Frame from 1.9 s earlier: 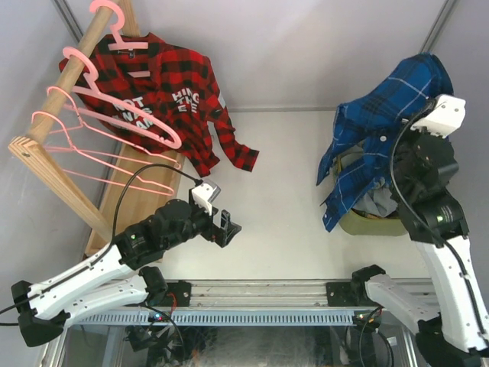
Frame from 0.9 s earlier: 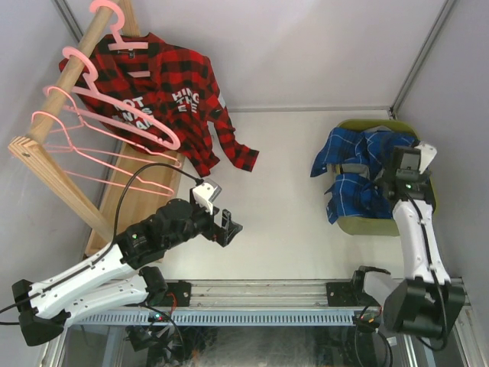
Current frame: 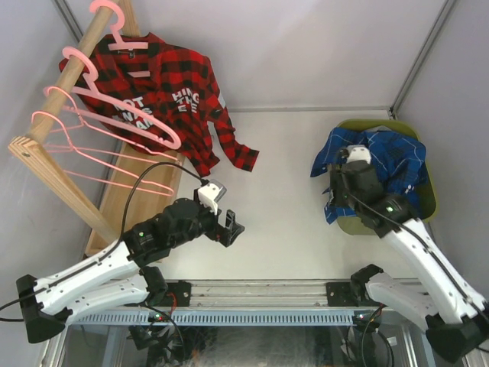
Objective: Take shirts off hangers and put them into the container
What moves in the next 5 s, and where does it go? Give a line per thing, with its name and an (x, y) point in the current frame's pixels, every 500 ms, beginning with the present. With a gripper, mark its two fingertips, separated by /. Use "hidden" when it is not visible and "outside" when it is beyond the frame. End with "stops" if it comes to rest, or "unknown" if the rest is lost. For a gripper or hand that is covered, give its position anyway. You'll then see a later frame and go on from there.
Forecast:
blue plaid shirt: (372, 170) (373, 169) (375, 168) (376, 167) (376, 168) (376, 168) (376, 168) (376, 168) (376, 169) (371, 172) (362, 176)
green plastic bin: (384, 177) (384, 177) (384, 177) (384, 177) (384, 177) (384, 177) (384, 177) (384, 177) (382, 178) (377, 181) (373, 183)
robot's right gripper: (332, 193)/(348, 192) (343, 195)/(344, 195) (374, 184)/(374, 184) (365, 196)/(369, 197) (340, 167)/(356, 169) (331, 150)/(346, 151) (335, 146)/(343, 147) (333, 149)/(338, 149) (338, 147)/(339, 147) (334, 148)/(335, 148) (324, 150)/(325, 150)

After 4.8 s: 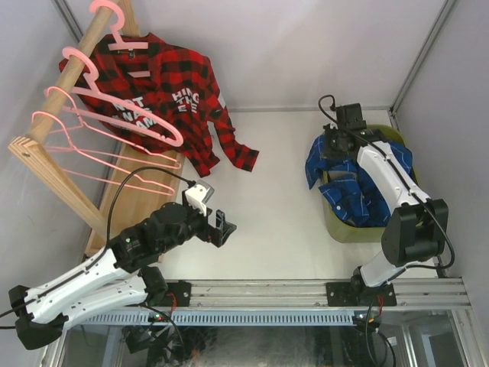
robot's right gripper: (324, 155)/(325, 155) (333, 145)/(333, 145) (378, 125)/(378, 125) (333, 167)/(334, 167) (336, 156)/(349, 157) (334, 184)/(344, 186) (338, 197)/(339, 197) (336, 184)/(347, 186) (317, 169)/(329, 169) (283, 118)/(293, 115) (232, 80)/(242, 76)

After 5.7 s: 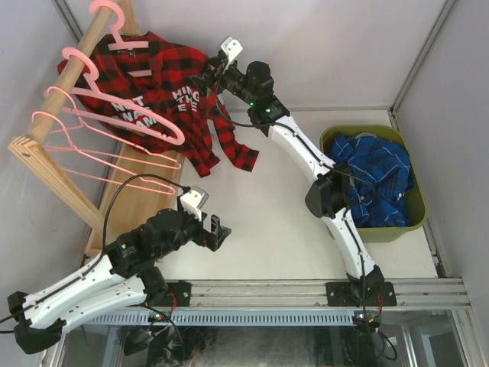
red plaid shirt: (159, 100) (159, 99) (159, 100) (159, 104) (158, 111) (157, 108) (158, 114) (157, 120) (156, 118) stops
pink plastic hanger: (131, 54) (131, 53) (131, 53) (131, 55) (128, 59) (127, 55) (126, 61) (122, 69) (123, 67) (123, 66) (124, 62)
robot's right gripper: (193, 75)/(208, 60) (200, 67)/(217, 54) (193, 65)/(208, 50) (183, 85)/(194, 69) (164, 100)/(172, 85) (174, 85)/(174, 85) (173, 80)/(174, 80) (171, 93)/(172, 91) (165, 108)/(172, 101) (165, 98)/(166, 97) (165, 81)/(166, 80)

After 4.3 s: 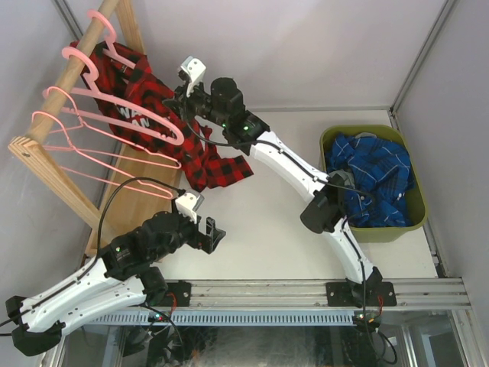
red plaid shirt: (155, 118) (156, 115) (156, 112) (157, 110) (166, 108) (183, 110) (224, 144) (261, 176) (260, 186) (258, 196) (258, 197)
pink plastic hanger: (122, 67) (124, 64) (124, 59) (125, 56) (141, 52) (168, 54) (210, 114) (249, 171) (251, 189) (252, 205) (252, 206)
robot's left gripper: (202, 219)/(224, 232) (202, 219)/(225, 232) (202, 219)/(225, 232) (203, 220)/(225, 232) (203, 220)/(225, 232) (203, 219)/(225, 231) (210, 219)/(232, 232) (221, 218)/(241, 231) (232, 209)/(249, 213) (235, 195)/(248, 193) (242, 195)/(252, 194)
robot's right gripper: (163, 101)/(168, 97) (166, 91)/(167, 90) (163, 77)/(164, 76) (164, 72)/(165, 72) (176, 67)/(177, 66) (215, 55)/(216, 55) (282, 99)/(283, 98) (291, 172)/(292, 171) (297, 196)/(298, 196) (299, 207)/(299, 206) (299, 208)/(300, 208)

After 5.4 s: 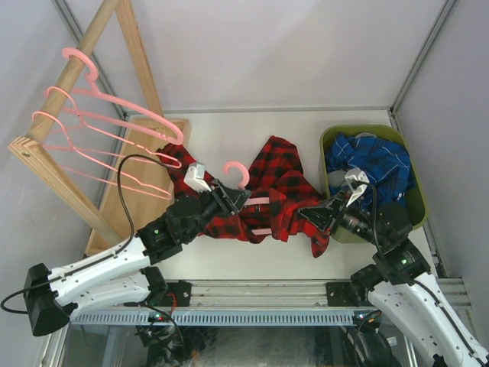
red plaid shirt: (258, 197) (258, 196) (257, 196) (251, 194) (246, 199) stops
pink plastic hanger: (251, 206) (251, 205) (254, 202) (245, 186) (243, 182) (241, 181) (241, 181) (242, 181) (236, 178) (238, 180) (238, 182)
robot's left gripper: (240, 193)/(249, 191) (248, 193)/(248, 193) (254, 190)/(254, 190) (253, 172)/(255, 173) (249, 165)/(250, 166) (246, 166)/(247, 167) (246, 166)/(248, 166) (247, 164)/(249, 165) (238, 160)/(240, 160) (241, 161)/(243, 162) (239, 164)/(241, 165)
robot's right gripper: (298, 209)/(299, 208) (298, 209)/(299, 208) (303, 212)/(307, 209) (303, 211)/(319, 201) (291, 196)/(300, 186) (288, 197)/(288, 197) (283, 201)/(288, 194) (290, 196)/(291, 195) (312, 197)/(313, 196) (281, 198)/(289, 190) (292, 189)/(292, 188)

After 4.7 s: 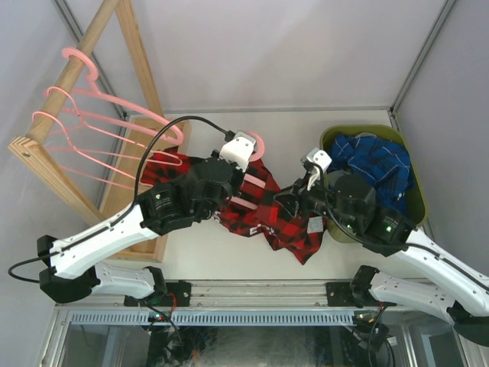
robot's right gripper: (275, 196)/(279, 192) (292, 189)/(297, 185) (274, 194)/(279, 189) (293, 190)/(294, 190) (305, 192)/(307, 191) (296, 198)/(308, 192) (289, 202)/(294, 200) (309, 204)/(309, 203) (305, 204)/(307, 204) (309, 203)/(317, 199) (306, 205)/(315, 197)

